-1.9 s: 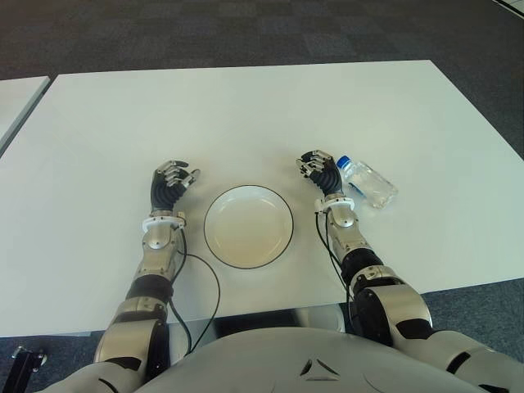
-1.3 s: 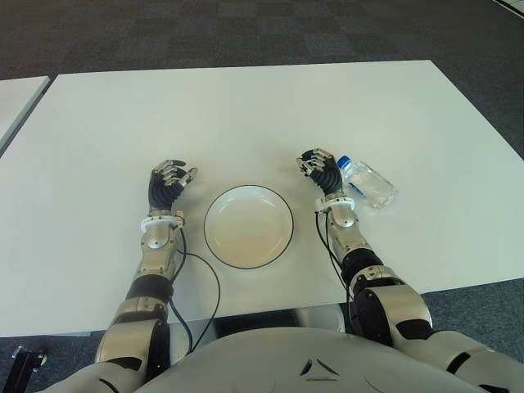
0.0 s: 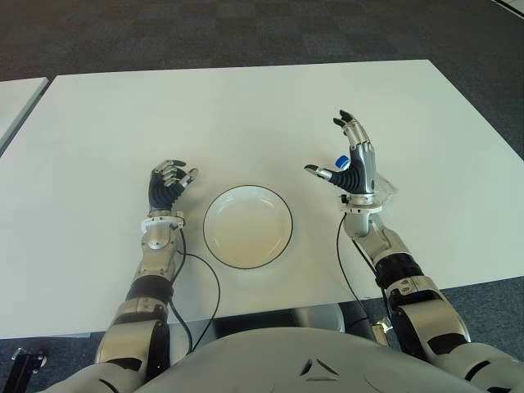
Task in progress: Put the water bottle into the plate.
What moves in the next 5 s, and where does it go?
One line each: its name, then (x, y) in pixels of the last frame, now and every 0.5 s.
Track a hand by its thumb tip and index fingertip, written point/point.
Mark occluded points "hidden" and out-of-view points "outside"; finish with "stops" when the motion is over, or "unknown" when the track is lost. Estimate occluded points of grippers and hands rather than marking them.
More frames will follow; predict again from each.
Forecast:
clear water bottle with blue cap: (368, 183) (368, 183) (368, 183) (368, 183) (365, 182) (359, 179) (358, 177) stops
right robot hand: (305, 167)/(334, 120) (320, 160)/(354, 121) (319, 162)/(350, 136) (316, 172)/(345, 151) (318, 165)/(346, 149) (318, 161)/(346, 151) (316, 163)/(345, 150) (314, 165)/(344, 150) (315, 165)/(345, 148) (315, 163)/(344, 146) (318, 162)/(342, 150)

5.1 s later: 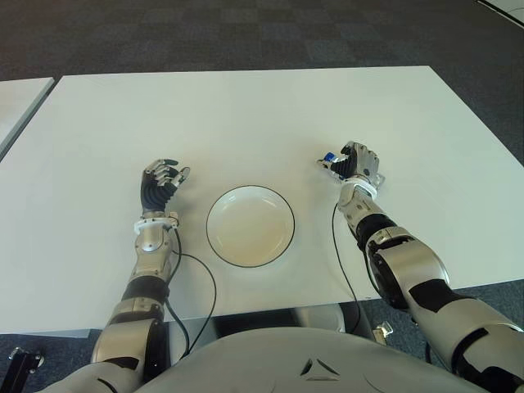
clear water bottle with blue cap: (357, 173) (357, 173) (357, 173) (357, 173) (353, 173) (345, 174) (335, 172) (325, 171) (318, 171) (310, 173) (312, 173)
right robot hand: (318, 161)/(341, 151) (318, 161)/(342, 150) (318, 160)/(343, 149) (318, 160)/(343, 149) (317, 159)/(340, 148) (311, 155)/(333, 145) (303, 151)/(323, 141) (293, 148)/(313, 138) (288, 147)/(307, 137) (277, 151)/(293, 139) (276, 157)/(292, 133)

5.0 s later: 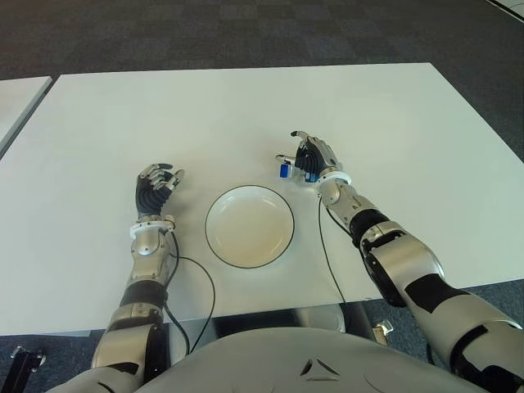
clear water bottle with blue cap: (312, 173) (314, 173) (316, 174) (316, 174) (316, 174) (316, 174) (318, 175) (316, 170) (314, 165) (314, 162) (316, 159)
right robot hand: (276, 157)/(292, 133) (282, 156)/(297, 132) (287, 154)/(303, 130) (292, 155)/(308, 130) (295, 160)/(311, 133) (300, 175)/(317, 147) (301, 187)/(318, 160) (299, 181)/(317, 153) (296, 176)/(316, 147) (298, 175)/(319, 145) (300, 173)/(322, 144)

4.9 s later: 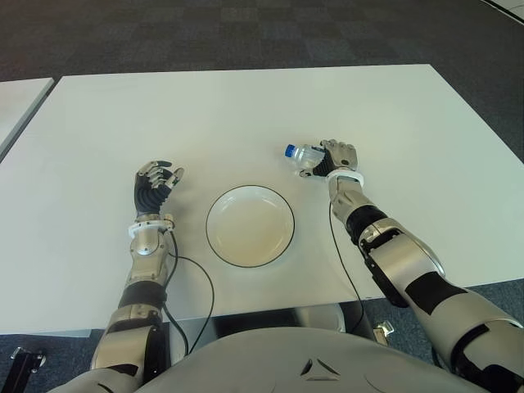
clear water bottle with blue cap: (315, 160) (318, 157) (320, 155) (322, 152) (318, 148) (315, 143) (301, 145) (280, 166) (264, 197) (256, 225) (255, 228)
right robot hand: (300, 174)/(321, 144) (303, 171)/(325, 144) (306, 169)/(329, 145) (308, 166)/(332, 144) (303, 163)/(327, 139) (297, 160)/(323, 134) (283, 168)/(305, 130) (271, 194)/(283, 146) (266, 223)/(264, 175) (268, 249)/(252, 203) (268, 251)/(249, 207)

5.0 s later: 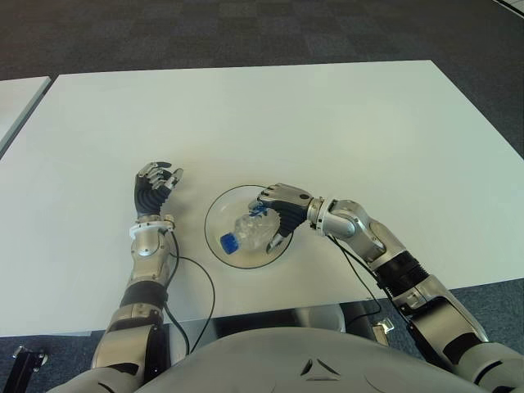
left robot hand: (182, 170)/(170, 165) (182, 168)/(170, 164) (183, 169)/(171, 165) (182, 169)/(172, 164) (182, 169)/(170, 164) (181, 169)/(170, 164) (182, 169)/(170, 165) (185, 170)/(173, 166) (188, 172)/(177, 167) (192, 173)/(181, 168) (195, 173)/(184, 169)
right robot hand: (268, 251)/(249, 207) (266, 253)/(245, 210) (264, 255)/(232, 206) (258, 254)/(228, 201) (252, 251)/(228, 197) (248, 245)/(227, 190) (246, 234)/(232, 178) (257, 206)/(263, 145) (269, 177)/(293, 111) (289, 160)/(313, 125) (296, 161)/(312, 144)

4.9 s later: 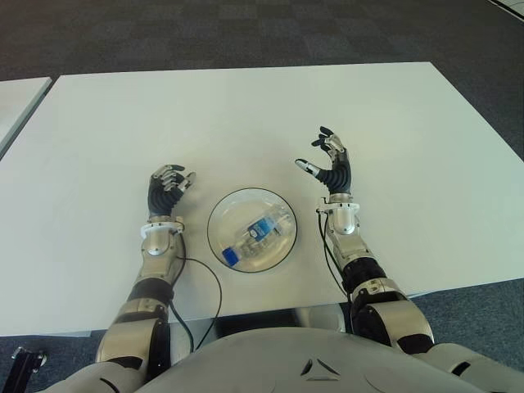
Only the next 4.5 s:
right robot hand: (296, 161)/(312, 143) (296, 160)/(310, 146) (295, 163)/(308, 151) (295, 166)/(306, 157) (295, 167)/(305, 159) (296, 167)/(306, 159) (297, 166)/(307, 160) (298, 166)/(308, 161) stops

